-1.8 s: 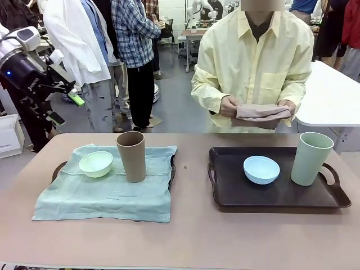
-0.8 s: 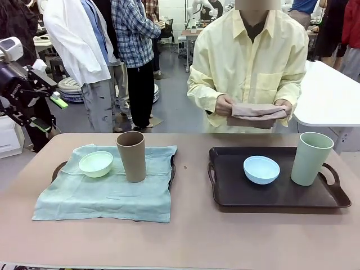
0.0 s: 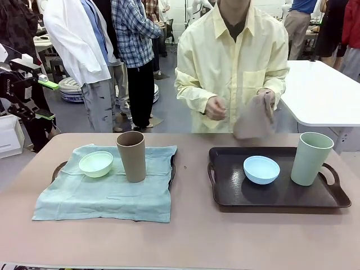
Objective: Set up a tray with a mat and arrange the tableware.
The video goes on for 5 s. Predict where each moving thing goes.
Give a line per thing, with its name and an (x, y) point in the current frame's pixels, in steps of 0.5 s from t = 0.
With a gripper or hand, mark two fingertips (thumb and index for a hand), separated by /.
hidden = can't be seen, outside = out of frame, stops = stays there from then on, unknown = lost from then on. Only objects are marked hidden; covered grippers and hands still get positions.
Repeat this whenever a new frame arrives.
beige cloth mat: (255, 119) (253, 117) (250, 115) (251, 115) (261, 117) (264, 118) (260, 113) (260, 111) (262, 104) (264, 96) (258, 91)
hand on the left: (224, 107)/(225, 113) (257, 88)/(258, 97) (259, 86)/(260, 95) (262, 84)/(263, 94) (265, 86)/(266, 94) (263, 89)/(264, 98) (260, 85)/(261, 92) (247, 84)/(248, 90) (234, 77)/(236, 83) (222, 70)/(224, 76) (227, 48)/(230, 53)
hand on the right: (258, 93)/(265, 96) (258, 91)/(263, 96) (264, 86)/(265, 93) (268, 84)/(267, 91) (265, 87)/(268, 93) (264, 87)/(269, 93) (265, 86)/(271, 91) (281, 86)/(286, 91) (294, 79)/(295, 84) (306, 71)/(304, 78) (300, 84)/(296, 90)
robot's left gripper: (56, 90)/(52, 117) (55, 90)/(52, 117) (56, 91)/(53, 118) (111, 108)/(98, 130) (160, 117)/(140, 134) (185, 127)/(162, 140) (189, 127)/(166, 140) (223, 150)/(198, 156) (235, 170)/(210, 166) (257, 158)/(232, 152) (255, 161)/(231, 155)

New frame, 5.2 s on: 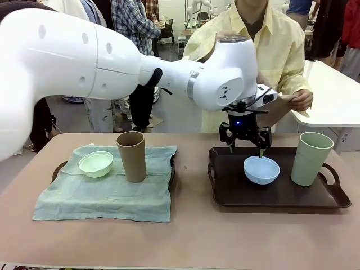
tall green cup: (310, 158) (310, 158) (310, 158) (310, 158) (310, 158) (310, 158) (308, 158) (306, 158) (305, 159) stops
beige cloth mat: (254, 90) (247, 92) (251, 95) (255, 97) (256, 99) (251, 94) (247, 89) (247, 87) (251, 85) (253, 86) (252, 89)
hand on the left: (235, 34)/(237, 39) (253, 38)/(256, 42) (246, 45)/(250, 49) (239, 52)/(243, 57) (236, 56)/(240, 61) (249, 51)/(250, 53) (248, 45)/(244, 48) (248, 45)/(245, 50) (249, 49)/(251, 54) (248, 53)/(252, 57) (243, 55)/(248, 61)
hand on the right: (293, 94)/(289, 101) (267, 67)/(268, 72) (271, 65)/(271, 70) (275, 63)/(273, 68) (277, 62)/(274, 66) (265, 64)/(264, 69) (259, 50)/(257, 57) (259, 46)/(256, 52) (258, 49)/(257, 55) (260, 52)/(261, 58) (265, 55)/(264, 61)
robot's left gripper: (259, 156)/(234, 152) (263, 150)/(238, 147) (263, 151)/(238, 148) (263, 150)/(238, 148) (256, 150)/(231, 150) (256, 151)/(231, 150) (256, 156)/(232, 154) (252, 157)/(228, 156) (251, 158)/(228, 157) (253, 165)/(230, 163) (259, 166)/(235, 164)
robot's right gripper: outside outside outside (342, 128)/(353, 147) (331, 134)/(342, 153) (331, 134)/(342, 152) (316, 138)/(327, 156) (307, 147)/(319, 163) (303, 153)/(318, 169) (302, 155)/(317, 171) (294, 156)/(308, 171)

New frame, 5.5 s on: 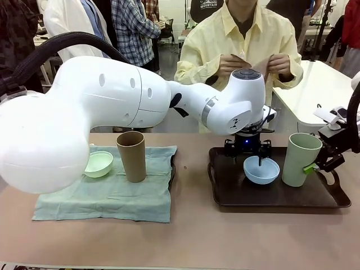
light blue bowl: (262, 170) (263, 168) (264, 167) (264, 154) (277, 115) (285, 99) stops
tall green cup: (301, 159) (300, 159) (300, 159) (313, 143) (340, 107) (346, 94) (345, 96) stops
beige cloth mat: (251, 93) (253, 95) (256, 98) (256, 87) (257, 75) (261, 94) (267, 120) (279, 137) (280, 164) (280, 180) (281, 187)
hand on the left: (239, 57)/(244, 64) (228, 56)/(233, 63) (218, 55)/(222, 61) (212, 44)/(216, 47) (208, 28)/(212, 32) (212, 52)/(216, 58) (214, 92)/(217, 98) (221, 122)/(225, 130) (227, 165)/(227, 171) (224, 174)/(221, 178) (216, 158)/(212, 161)
hand on the right: (271, 57)/(268, 63) (286, 56)/(282, 63) (301, 55)/(296, 63) (310, 46)/(308, 51) (317, 30)/(313, 37) (322, 55)/(318, 61) (328, 98)/(325, 104) (343, 129)/(344, 138) (350, 165)/(353, 172) (340, 171)/(344, 176) (319, 156)/(327, 159)
robot's left gripper: (256, 164)/(239, 163) (253, 165)/(242, 165) (248, 166)/(246, 166) (244, 154)/(243, 154) (261, 110)/(260, 110) (265, 99)/(264, 99) stops
robot's right gripper: (290, 159)/(301, 170) (291, 162)/(296, 167) (292, 164)/(293, 166) (303, 140)/(316, 154) (331, 101)/(348, 118) (337, 93)/(355, 111) stops

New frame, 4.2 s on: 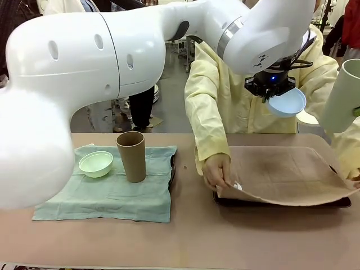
light blue bowl: (286, 102) (286, 102) (286, 102) (286, 102) (286, 102) (284, 111) (273, 140) (262, 161) (261, 162) stops
tall green cup: (344, 96) (344, 96) (344, 96) (344, 96) (344, 96) (343, 101) (334, 121) (319, 142) (313, 149) (307, 156) (304, 160)
beige cloth mat: (280, 175) (281, 183) (281, 190) (279, 188) stops
hand on the left: (229, 183)/(227, 188) (221, 168)/(217, 171) (212, 152)/(208, 154) (208, 145)/(204, 146) (208, 140)/(203, 142) (207, 136)/(202, 139) outside outside outside outside outside
hand on the right: (352, 179)/(355, 186) (332, 165)/(337, 169) (311, 150)/(320, 152) (308, 146)/(315, 148) (290, 140)/(296, 142) (276, 136)/(281, 138) outside outside outside outside outside
robot's left gripper: (266, 101)/(264, 101) (266, 101)/(264, 101) (266, 101)/(264, 101) (266, 101)/(264, 101) (266, 101)/(264, 101) (266, 102)/(264, 102) (256, 142)/(255, 142) (239, 164)/(237, 164) (241, 163)/(240, 163) (244, 162)/(243, 162) (244, 165)/(242, 165)
robot's right gripper: (335, 95)/(353, 113) (335, 95)/(353, 113) (335, 95)/(353, 113) (335, 95)/(353, 113) (335, 95)/(353, 113) (335, 95)/(353, 113) (320, 120)/(338, 137) (298, 149)/(315, 164) (296, 154)/(312, 168) (294, 158)/(309, 172) (292, 158)/(306, 172)

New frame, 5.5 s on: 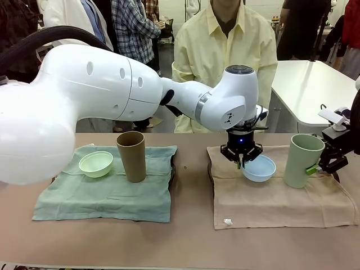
robot's left gripper: (247, 166)/(236, 166) (246, 163)/(231, 163) (244, 150)/(221, 151) (226, 129)/(202, 129) (202, 108)/(176, 108) (197, 107)/(171, 106) (198, 107)/(171, 106) (198, 107)/(171, 106) (204, 102)/(177, 108) (150, 104)/(126, 116) (91, 95)/(70, 112)
robot's right gripper: (292, 158)/(306, 172) (306, 156)/(321, 171) (335, 154)/(345, 166) outside outside outside/(358, 121) outside/(359, 121) outside/(359, 121) outside/(359, 121) outside outside

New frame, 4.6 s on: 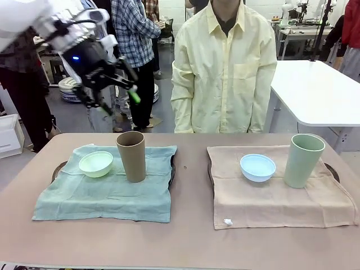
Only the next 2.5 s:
robot's left gripper: (138, 103)/(114, 116) (83, 95)/(61, 112) (77, 96)/(55, 112) (62, 94)/(46, 115) (51, 102)/(41, 123) (51, 101)/(43, 124)

